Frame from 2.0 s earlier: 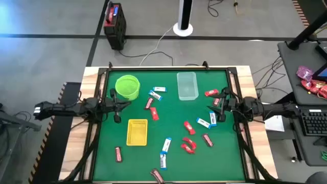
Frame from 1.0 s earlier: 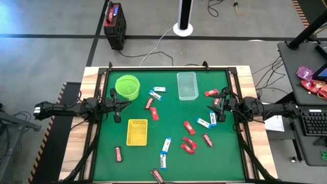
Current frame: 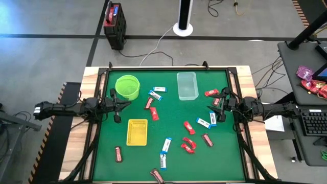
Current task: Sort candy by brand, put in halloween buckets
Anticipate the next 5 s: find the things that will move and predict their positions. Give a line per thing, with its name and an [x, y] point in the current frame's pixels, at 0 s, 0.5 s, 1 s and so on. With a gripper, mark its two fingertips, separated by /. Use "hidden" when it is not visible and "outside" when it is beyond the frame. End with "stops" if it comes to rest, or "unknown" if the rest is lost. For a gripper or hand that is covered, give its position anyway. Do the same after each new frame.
robot's left gripper: [132, 103]/[132, 103] [132, 103]/[132, 103] [132, 103]/[132, 103] [128, 98]/[128, 98] [132, 103]/[132, 103] [121, 131]/[121, 131] [114, 154]/[114, 154] [113, 155]/[119, 156] [114, 154]/[121, 155] [116, 155]/[120, 155] [113, 157]/[114, 157]
robot's right gripper: [205, 107]/[206, 98] [205, 107]/[206, 98] [205, 107]/[206, 98] [207, 107]/[207, 99] [209, 94]/[213, 87] [206, 95]/[210, 88] [205, 97]/[209, 90] stops

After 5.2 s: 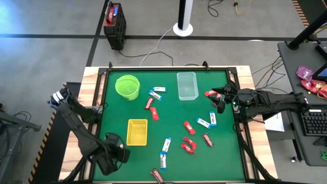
brown candy bar: [122, 150] [128, 137] [133, 127] hidden hidden hidden [134, 133] stops
red candy packet: [190, 128] [190, 128] [190, 128] [190, 128] [190, 128] [190, 128] [189, 126] [188, 122] [188, 117] [185, 100] [183, 83]
robot's left gripper: [120, 151]/[122, 151] [132, 126]/[133, 126] [129, 127]/[132, 129] [138, 126]/[140, 130] [155, 133]/[154, 138] [143, 111]/[144, 116] [139, 106]/[140, 111] [141, 108]/[142, 113] [141, 109]/[142, 113] stops
robot's right gripper: [205, 98]/[209, 91] [205, 98]/[209, 91] [205, 98]/[209, 91] [205, 96]/[209, 91] [192, 116]/[195, 112] [189, 127]/[194, 122] [186, 130]/[190, 125] [186, 128]/[187, 127] [182, 113]/[182, 113] [187, 77]/[188, 77] [186, 80]/[188, 78]

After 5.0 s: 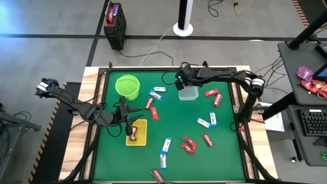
blue and white candy bar: [203, 123] [203, 123] [203, 123] [203, 123] [193, 125] [183, 128] [174, 130] [172, 132] [173, 134] [169, 132] [156, 125]
robot's left gripper: [143, 110]/[144, 114] [143, 112]/[144, 117] [143, 112]/[144, 117] [143, 112]/[144, 117] [143, 112]/[144, 117] [144, 119]/[144, 123] [154, 124]/[154, 129] [168, 125]/[167, 130] [169, 130]/[168, 133] [166, 128]/[166, 128] [151, 108]/[151, 108]
robot's right gripper: [186, 80]/[188, 78] [186, 102]/[188, 97] [202, 122]/[205, 117] [201, 124]/[204, 119] [200, 124]/[201, 122] [186, 122]/[187, 121] [171, 129]/[171, 128] [170, 131]/[170, 130] [170, 132]/[170, 131] [169, 128]/[168, 125] [169, 114]/[168, 109]

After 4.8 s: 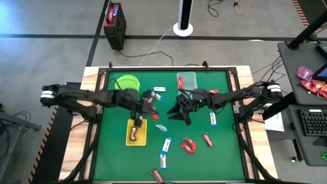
blue and white candy bar: [161, 128] [147, 120] [147, 120] [147, 120] [146, 119] [152, 116] [162, 117] [164, 118] [165, 119] stops
robot's left gripper: [157, 113]/[157, 113] [151, 106]/[151, 106] [149, 105]/[149, 105] [145, 102]/[145, 102] [145, 103]/[145, 103] [145, 103]/[145, 103] [144, 107]/[144, 107] [146, 112]/[146, 112] [148, 111]/[148, 111] [152, 112]/[152, 112] [152, 112]/[152, 112]
robot's right gripper: [168, 117]/[167, 112] [165, 114]/[165, 108] [152, 122]/[152, 116] [149, 123]/[149, 117] [151, 121]/[151, 119] [157, 117]/[157, 117] [162, 116]/[162, 116] [163, 118]/[163, 118] [166, 118]/[166, 117] [166, 120]/[164, 114] [166, 124]/[164, 118]

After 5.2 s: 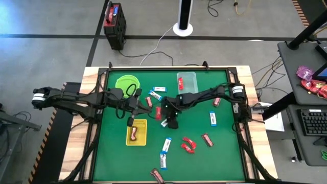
blue and white candy bar: [167, 121] [168, 122] [169, 123] [168, 122] [167, 121] [166, 120] [164, 120] [163, 122] [160, 120] [153, 111] [128, 81]
robot's left gripper: [152, 112]/[152, 112] [151, 113]/[151, 113] [151, 112]/[151, 112] [152, 112]/[152, 112] [151, 112]/[151, 112] [152, 115]/[152, 115] [157, 117]/[157, 118] [158, 118]/[155, 124] [158, 121]/[157, 121] [151, 110]/[151, 110] [127, 82]/[128, 82]
robot's right gripper: [167, 123]/[167, 119] [166, 123]/[166, 119] [168, 125]/[167, 119] [167, 125]/[166, 119] [166, 124]/[166, 121] [165, 119]/[165, 118] [163, 118]/[163, 118] [162, 121]/[162, 121] [160, 120]/[160, 120] [159, 111]/[159, 107] [159, 103]/[160, 99]

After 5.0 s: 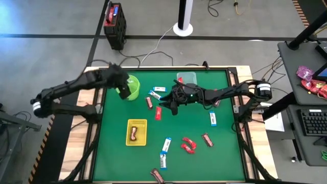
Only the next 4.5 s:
blue and white candy bar: [128, 81] hidden [131, 90] stops
red candy packet: [190, 143] [190, 143] [190, 143] [190, 143] [190, 142] [190, 142] [190, 142] [190, 142] [190, 142] [190, 136]
robot's left gripper: [127, 82]/[128, 82] [125, 81]/[127, 84] [134, 86]/[136, 89] [135, 96]/[136, 100] [137, 95]/[137, 99] stops
robot's right gripper: [159, 103]/[160, 99] [160, 106]/[161, 101] [165, 104]/[169, 100] [186, 140]/[189, 135] [190, 142]/[193, 138] [187, 144]/[189, 140] [188, 141]/[188, 140] [186, 141]/[187, 139] [185, 142]/[187, 138] [187, 138]/[187, 138]

